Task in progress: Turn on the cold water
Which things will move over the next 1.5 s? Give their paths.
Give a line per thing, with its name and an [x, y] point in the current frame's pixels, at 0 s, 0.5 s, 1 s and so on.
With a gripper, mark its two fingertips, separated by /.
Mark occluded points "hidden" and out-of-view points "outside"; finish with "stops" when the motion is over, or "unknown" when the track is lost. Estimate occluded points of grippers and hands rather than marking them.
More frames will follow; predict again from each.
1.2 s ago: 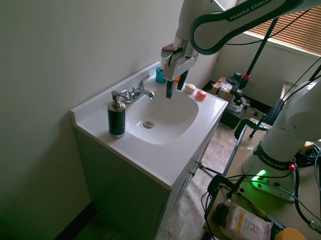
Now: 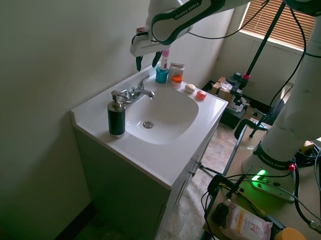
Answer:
robot gripper: [139, 71]/[153, 67] [142, 75]/[156, 70] [146, 79]/[160, 74] [150, 83]/[164, 78]

